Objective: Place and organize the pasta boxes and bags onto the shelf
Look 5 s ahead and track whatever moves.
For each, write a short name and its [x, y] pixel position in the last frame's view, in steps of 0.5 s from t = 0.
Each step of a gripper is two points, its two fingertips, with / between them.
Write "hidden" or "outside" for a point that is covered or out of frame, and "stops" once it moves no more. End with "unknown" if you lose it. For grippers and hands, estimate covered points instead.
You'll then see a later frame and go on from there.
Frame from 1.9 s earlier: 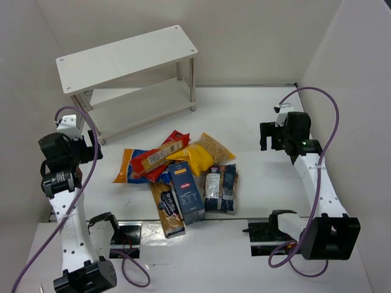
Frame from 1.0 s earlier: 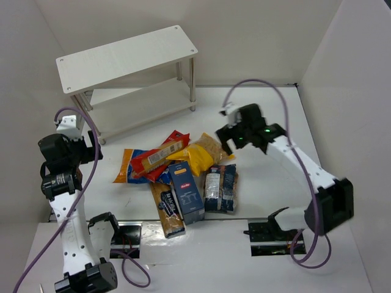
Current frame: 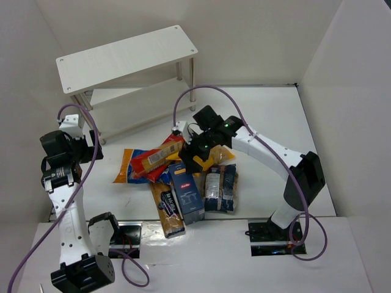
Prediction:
yellow pasta bag: [201, 157] [201, 157] [201, 157] [201, 156] [202, 155] [208, 152] [214, 151] [214, 154] [215, 150] [199, 136] [189, 136]
red spaghetti packet: [160, 156] [160, 156] [160, 156] [160, 156] [160, 156] [166, 155] [170, 157] stops
robot's left gripper: [75, 149]/[100, 146] [76, 149]/[100, 146] [76, 150]/[100, 146] [76, 150]/[100, 147] [76, 149]/[101, 146] [77, 149]/[101, 146] [77, 149]/[101, 146] [77, 149]/[101, 146] [78, 149]/[102, 147] [80, 148]/[104, 147] [125, 142]/[141, 154]
robot's right gripper: [187, 173]/[192, 156] [186, 178]/[192, 160] [185, 162]/[194, 144] [184, 162]/[193, 147] [189, 158]/[199, 144] [203, 153]/[214, 142] [214, 153]/[224, 142] [203, 165]/[212, 152] [207, 153]/[208, 153] [201, 132]/[202, 131] [193, 131]/[193, 129]

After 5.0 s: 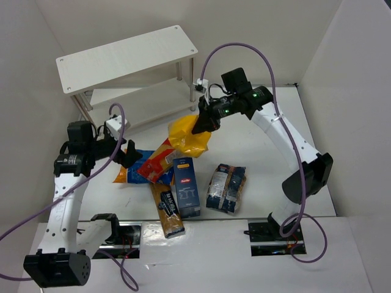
yellow pasta bag: [189, 136] [179, 134] [173, 138] [168, 145] [169, 148] [169, 146] [166, 138] [160, 136] [180, 140] [181, 134] [180, 130]
robot's left gripper: [127, 141]/[142, 155] [144, 137]/[150, 159] [148, 137]/[152, 159] [152, 136]/[154, 159] [160, 143]/[160, 167] [163, 149]/[162, 160] [151, 137]/[152, 145] [145, 132]/[148, 139] [135, 118]/[135, 118] [105, 123]/[127, 131] [94, 138]/[117, 142]
robot's right gripper: [192, 131]/[192, 130] [182, 128]/[181, 127] [175, 133]/[174, 132] [169, 140]/[169, 139] [168, 142]/[167, 141] [169, 142]/[168, 141] [190, 121]/[185, 117] [189, 122]/[194, 113] [201, 133]/[212, 122] [194, 143]/[204, 125] [193, 137]/[201, 118]

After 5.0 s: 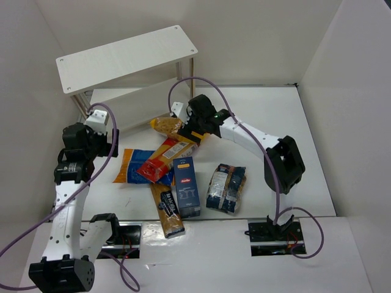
yellow pasta bag: [180, 129] [181, 129] [181, 126] [181, 121] [178, 107] [171, 79] [170, 58] [170, 53] [165, 48] [167, 44] [164, 43]
robot's right gripper: [192, 136]/[200, 118] [188, 134]/[195, 116] [185, 128]/[185, 128] [189, 123]/[190, 121] [185, 109]/[186, 108] [177, 75]/[178, 74] [183, 51]/[184, 49] [180, 47]/[182, 45] [176, 42]/[178, 40] [174, 40]/[176, 38] [166, 41]/[168, 40]

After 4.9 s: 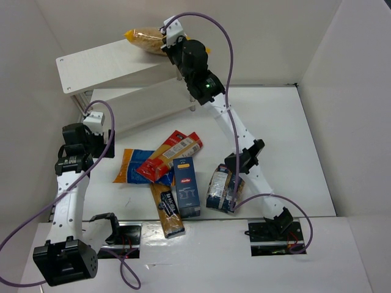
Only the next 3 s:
yellow pasta bag: [166, 43] [160, 44] [158, 46] [157, 50] stops
robot's left gripper: [89, 144]/[112, 146] [89, 144]/[113, 146] [90, 144]/[113, 146] [90, 144]/[113, 146] [90, 143]/[113, 145] [96, 145]/[118, 148] [99, 146]/[120, 149]
robot's right gripper: [168, 41]/[170, 39] [162, 42]/[164, 41] [153, 46]/[169, 36] [134, 58]/[154, 41] [160, 46]/[186, 26] [235, 108]/[257, 101] [254, 129]/[274, 128]

